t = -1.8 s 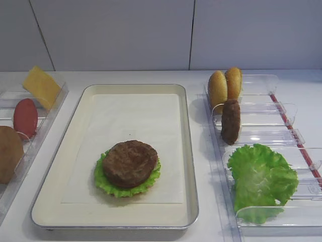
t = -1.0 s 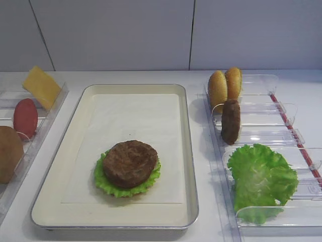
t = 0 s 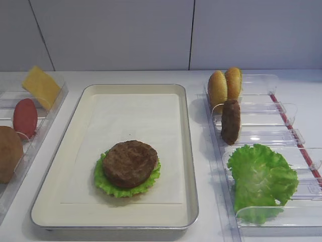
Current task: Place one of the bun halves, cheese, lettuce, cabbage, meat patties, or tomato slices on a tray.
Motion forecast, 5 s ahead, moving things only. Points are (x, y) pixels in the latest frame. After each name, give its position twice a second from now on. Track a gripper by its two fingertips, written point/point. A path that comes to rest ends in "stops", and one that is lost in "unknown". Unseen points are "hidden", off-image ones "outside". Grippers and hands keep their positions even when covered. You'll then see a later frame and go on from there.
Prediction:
yellow cheese slice: (42, 87) (42, 87) (42, 87) (42, 87) (42, 87) (42, 87) (43, 87) (44, 85) (44, 85) (36, 69) (21, 42)
robot's left gripper: outside outside (10, 55)/(23, 55) (27, 71)/(39, 71) (34, 75)/(44, 75) (33, 77)/(43, 77) (36, 79)/(42, 79) (41, 81)/(44, 81) (46, 84)/(47, 84) (41, 73)/(41, 73) (15, 34)/(15, 34)

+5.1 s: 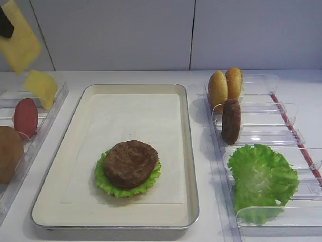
yellow cheese slice: (18, 35) (62, 107) (86, 121) (115, 140) (127, 149) (127, 151) (126, 154) (126, 156) (126, 158) stops
robot's left gripper: (10, 31)/(10, 31) (48, 98)/(48, 98) (75, 110)/(75, 110) (126, 139)/(126, 139) (124, 149)/(124, 149) (123, 155)/(123, 154) (119, 156)/(124, 152) (118, 156)/(126, 150) (107, 158)/(117, 152) (75, 154)/(86, 152) (22, 99)/(36, 101)

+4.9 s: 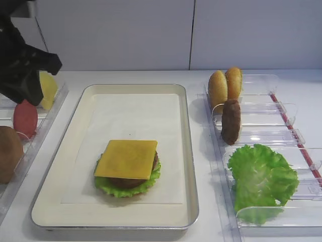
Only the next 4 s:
robot's left gripper: (31, 105)/(44, 106) outside outside outside outside outside outside outside outside

